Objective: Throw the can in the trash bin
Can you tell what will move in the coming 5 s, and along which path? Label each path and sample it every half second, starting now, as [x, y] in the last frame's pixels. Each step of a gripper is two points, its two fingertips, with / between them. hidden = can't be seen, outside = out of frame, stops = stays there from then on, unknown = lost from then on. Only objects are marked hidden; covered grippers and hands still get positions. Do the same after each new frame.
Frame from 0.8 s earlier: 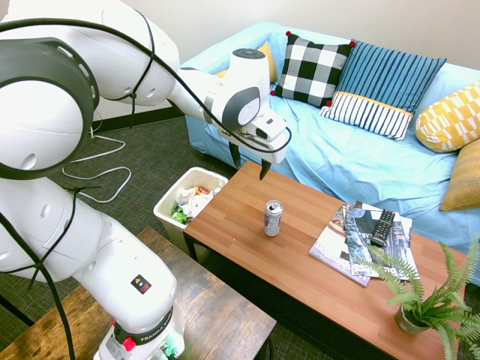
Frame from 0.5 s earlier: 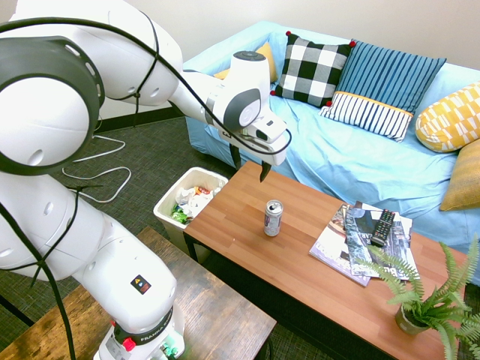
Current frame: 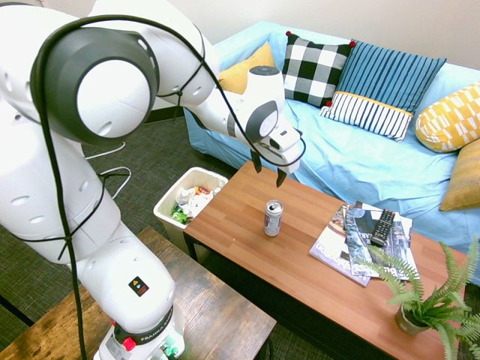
silver soda can: [273, 218] [273, 218] [273, 218] [273, 218] [273, 218] [273, 218] [272, 218] [267, 212] [235, 167] [208, 166] [201, 175]
gripper: [280, 184]/[261, 171] [287, 198]/[270, 184] [287, 206]/[271, 192] [285, 213]/[271, 199] [282, 219]/[269, 204] [281, 220]/[267, 206] [282, 221]/[269, 207] [277, 214]/[269, 205] [242, 165]/[234, 160] [213, 163]/[206, 160] [200, 174]/[193, 171]

